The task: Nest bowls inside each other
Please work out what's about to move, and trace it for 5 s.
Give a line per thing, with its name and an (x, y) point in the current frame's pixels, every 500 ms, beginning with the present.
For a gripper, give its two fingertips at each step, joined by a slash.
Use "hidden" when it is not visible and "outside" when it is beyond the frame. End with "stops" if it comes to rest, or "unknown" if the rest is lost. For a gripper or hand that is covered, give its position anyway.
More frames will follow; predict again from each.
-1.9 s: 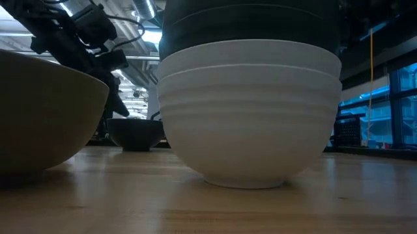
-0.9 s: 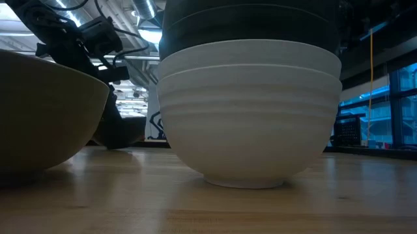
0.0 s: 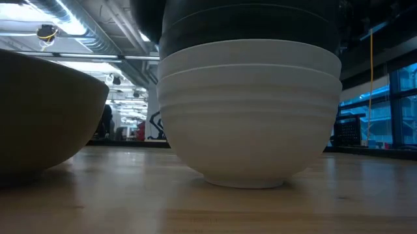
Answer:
white ribbed bowl: (250, 125) (249, 125) (249, 124) (244, 123) (238, 121) (241, 127) (246, 127) (249, 125) stops
white ribbed bowl: (250, 103) (249, 102) (249, 102) (243, 101) (237, 100) (241, 108) (246, 106) (249, 104) stops
dark green bowl: (250, 72) (250, 72) (250, 72) (243, 71) (237, 71) (242, 81) (246, 76) (249, 73) stops
dark green bowl: (251, 47) (251, 47) (250, 46) (243, 46) (236, 47) (242, 58) (246, 53) (248, 49) stops
dark green bowl: (169, 14) hidden hidden hidden (235, 25) (241, 36) (245, 30) (248, 26) stops
robot's left gripper: outside outside outside outside outside outside outside outside outside (110, 20)/(100, 9) (98, 37)/(89, 32)
robot's right gripper: (300, 40)/(300, 41) (301, 42)/(301, 42) (311, 55)/(311, 56) stops

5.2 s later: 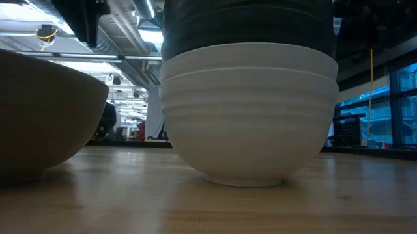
robot's left gripper: (92, 46)/(83, 41) (57, 73)/(46, 65) (25, 89)/outside (10, 95)/outside (7, 104)/outside (20, 102)/outside outside outside outside outside (54, 55)/(54, 55)

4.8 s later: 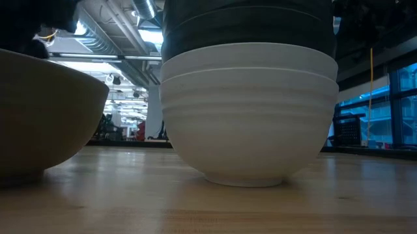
white ribbed bowl: (249, 125) (249, 125) (249, 125) (249, 125) (234, 125) (228, 127) stops
white ribbed bowl: (249, 104) (249, 104) (249, 104) (249, 104) (234, 104) (228, 108) (226, 106) stops
dark green bowl: (249, 73) (249, 73) (249, 73) (249, 73) (234, 74) (228, 80) (226, 78) stops
dark green bowl: (248, 49) (248, 49) (248, 49) (248, 49) (233, 51) (227, 58) (225, 56) stops
dark green bowl: (248, 26) (248, 26) (248, 26) (248, 26) (232, 28) (225, 36) (224, 33) stops
dark green bowl: hidden (128, 7) (179, 0) hidden hidden hidden hidden hidden hidden hidden hidden
robot's left gripper: (20, 86)/(20, 86) outside outside outside outside outside outside outside outside outside (92, 45)/(61, 26)
robot's right gripper: (311, 54)/(311, 55) (311, 54)/(311, 55) (311, 54)/(311, 55) (312, 54)/(312, 55) (315, 57)/(315, 58) (315, 57)/(315, 58) (316, 58)/(316, 59) (317, 60)/(317, 60) (319, 61)/(319, 62) stops

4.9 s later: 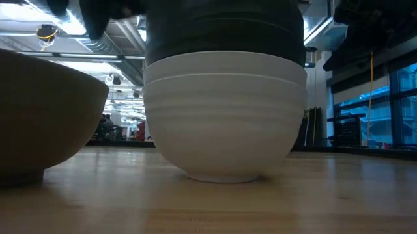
beige bowl: (20, 116) (20, 116) (20, 116) (20, 116) (20, 116) (20, 116) (16, 106) (17, 78) hidden hidden hidden
robot's left gripper: (90, 35)/(56, 13) (91, 51)/(69, 32) (75, 92)/(56, 76) (65, 99)/(45, 84) (62, 109)/(45, 96) (61, 111)/(45, 99) (54, 109)/(47, 104) (50, 103)/(49, 103) (106, 11)/(106, 10) outside (196, 13)/(196, 12)

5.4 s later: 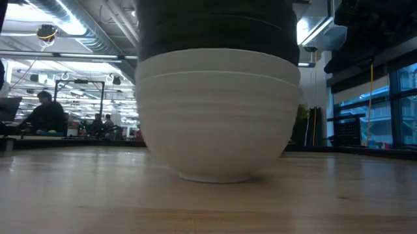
dark green bowl: (218, 53) (224, 60) (225, 58) (225, 53) stops
dark green bowl: (216, 30) (222, 38) (224, 35) (224, 30) stops
robot's left gripper: (203, 40)/(203, 39) (207, 43)/(207, 38) (207, 19)/(205, 9) (199, 19)/(197, 11) (199, 19)/(197, 10) (197, 22)/(195, 16) outside outside outside (103, 30)/(103, 28) (104, 64)/(105, 63)
robot's right gripper: (321, 64)/(321, 65) (321, 65)/(321, 65) (321, 65)/(321, 65) (321, 65)/(321, 66) (321, 65)/(321, 66) (321, 66)/(321, 66) (319, 65)/(319, 66) (313, 28)/(313, 29) outside (311, 36)/(311, 37) (310, 52)/(310, 53)

